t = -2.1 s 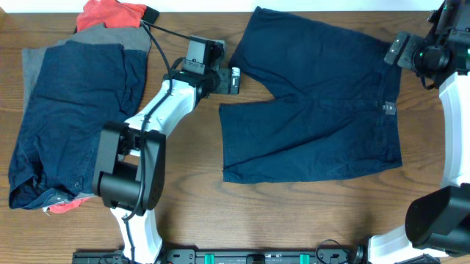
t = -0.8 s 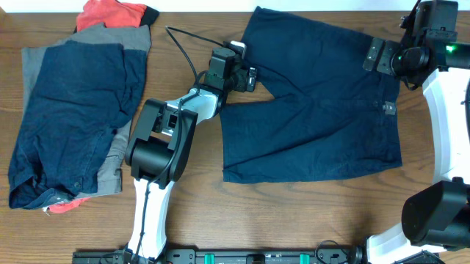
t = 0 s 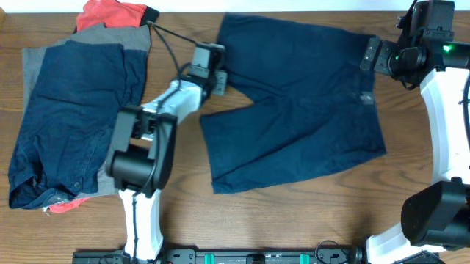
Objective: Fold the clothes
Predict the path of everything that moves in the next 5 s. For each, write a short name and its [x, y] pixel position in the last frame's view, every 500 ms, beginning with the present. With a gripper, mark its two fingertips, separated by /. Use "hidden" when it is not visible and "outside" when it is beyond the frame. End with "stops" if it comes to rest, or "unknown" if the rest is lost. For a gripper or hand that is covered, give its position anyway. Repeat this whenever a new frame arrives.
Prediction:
navy blue shorts: [294, 102] [279, 104] [279, 104] [279, 104] [279, 104] [279, 104] [279, 104] [279, 104] [279, 104] [277, 103] [276, 101]
robot's left gripper: [213, 76]/[214, 76] [180, 77]/[211, 81] [173, 80]/[210, 82] [175, 154]/[206, 143] [203, 186]/[228, 174] [206, 195]/[223, 178] [212, 195]/[224, 181] [212, 206]/[229, 188] [225, 197]/[225, 197] [218, 192]/[218, 191] [203, 169]/[204, 169]
robot's right gripper: [364, 58]/[401, 69] [358, 61]/[394, 71] [356, 78]/[395, 86] [377, 127]/[414, 154] [360, 151]/[384, 175] [356, 152]/[378, 175] [356, 148]/[378, 172] [356, 145]/[378, 169] [356, 145]/[378, 167] [356, 142]/[378, 163] [353, 139]/[376, 159]

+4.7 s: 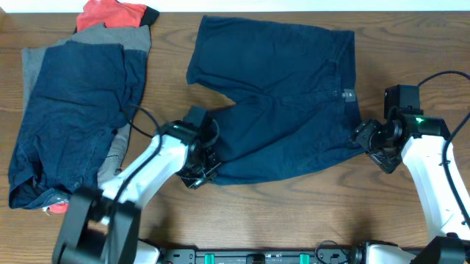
navy blue shorts: [276, 102] [275, 101] [275, 100] [275, 100] [275, 100] [275, 100] [275, 100] [275, 100] [275, 99] [275, 95] [287, 109]
robot's left gripper: [213, 179]/[214, 178] [193, 176]/[203, 170] [179, 184]/[202, 167] [183, 183]/[202, 169] [197, 176]/[198, 175] [196, 174]/[196, 174] [196, 172]/[197, 171] [195, 171]/[196, 171] [195, 171]/[196, 171] [191, 162]/[192, 162] [176, 153]/[177, 153]
robot's right gripper: [356, 140]/[378, 160] [352, 139]/[375, 159] [349, 137]/[373, 156] [349, 137]/[373, 156] [348, 135]/[372, 155] [347, 137]/[368, 154] [339, 141]/[365, 163] [341, 149]/[359, 168] [341, 154]/[350, 163] [349, 157]/[349, 157] [375, 146]/[375, 146]

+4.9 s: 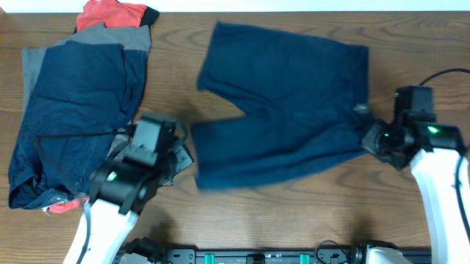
navy blue shorts: [285, 106] [299, 124] [311, 141] [311, 141] [311, 141] [311, 141] [310, 137] [307, 124] [307, 120] [311, 124] [311, 124]
robot's left gripper: [179, 153]/[180, 153] [169, 156]/[170, 155] [196, 192]/[223, 183] [218, 201]/[248, 199] [219, 170]/[235, 174] [219, 163]/[228, 167] [222, 162]/[228, 164] [201, 132]/[210, 133] [187, 143]/[207, 146] [198, 169]/[219, 167] [207, 210]/[225, 208]
robot's right gripper: [371, 146]/[371, 146] [384, 152]/[384, 152] [382, 152]/[382, 152] [383, 154]/[383, 154] [382, 154]/[382, 154] [381, 153]/[381, 153] [381, 151]/[381, 151] stops

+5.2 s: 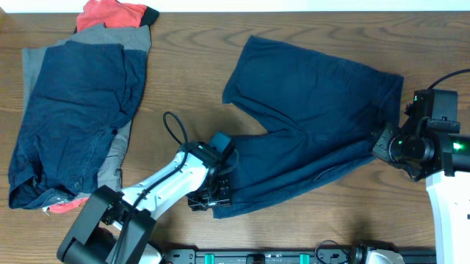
navy blue shorts: [311, 124] [309, 126] [309, 125] [308, 124] [307, 122] [311, 119] [317, 115] stops
robot's left gripper: [209, 208]/[227, 206] [216, 212]/[235, 213] [228, 213]/[229, 213] [215, 149]/[216, 149] [204, 116]/[205, 116] [237, 67]/[238, 67] [256, 39]/[257, 39] [261, 44]/[263, 44] [243, 46]/[275, 47] [206, 70]/[239, 73] [207, 104]/[237, 110]
robot's right gripper: [381, 148]/[381, 148] [381, 148]/[381, 148] [381, 148]/[381, 148] [380, 152]/[380, 152] [397, 182]/[397, 182] [413, 159]/[413, 159] [415, 125]/[415, 125] [405, 115]/[405, 115] [381, 102]/[405, 123] [391, 92]/[422, 114] [376, 104]/[408, 125]

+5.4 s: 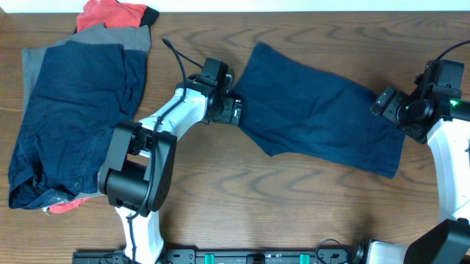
navy blue shorts: [318, 111] [303, 118] [285, 129] [285, 130] [285, 130] [294, 128] [310, 126] [326, 123] [306, 121] [297, 112] [305, 96]
robot's left gripper: [207, 110]/[237, 116] [195, 122]/[213, 124] [185, 161]/[204, 160] [181, 149]/[207, 148] [177, 108]/[209, 108] [178, 104]/[210, 105] [178, 103]/[210, 104] [179, 100]/[211, 101] stops
robot's right gripper: [375, 104]/[407, 125] [375, 104]/[407, 125] [365, 113]/[395, 133] [360, 117]/[390, 132] [367, 121]/[391, 133] [358, 126]/[373, 134] [365, 130]/[365, 130] [406, 112]/[406, 112] [369, 87]/[369, 87] [322, 75]/[322, 75] [380, 50]/[380, 50]

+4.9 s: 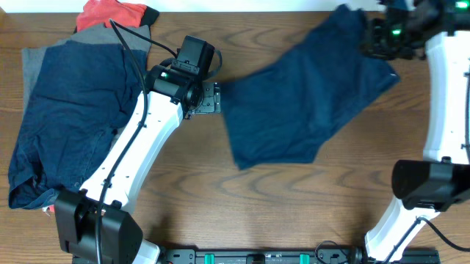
navy blue shorts: [305, 96] [308, 98] [311, 100] [302, 102] [291, 103] [286, 103] [286, 103] [304, 97] [333, 89] [361, 70] [374, 67]
robot's right gripper: [364, 49]/[364, 49] [396, 54]/[396, 54] [339, 65]/[339, 65] [302, 76]/[302, 76] [263, 84]/[266, 84] [244, 91]/[272, 90] [281, 101]/[310, 102] [288, 119]/[314, 120] [332, 98]/[357, 105] [366, 72]/[389, 82] [386, 69]/[409, 80]

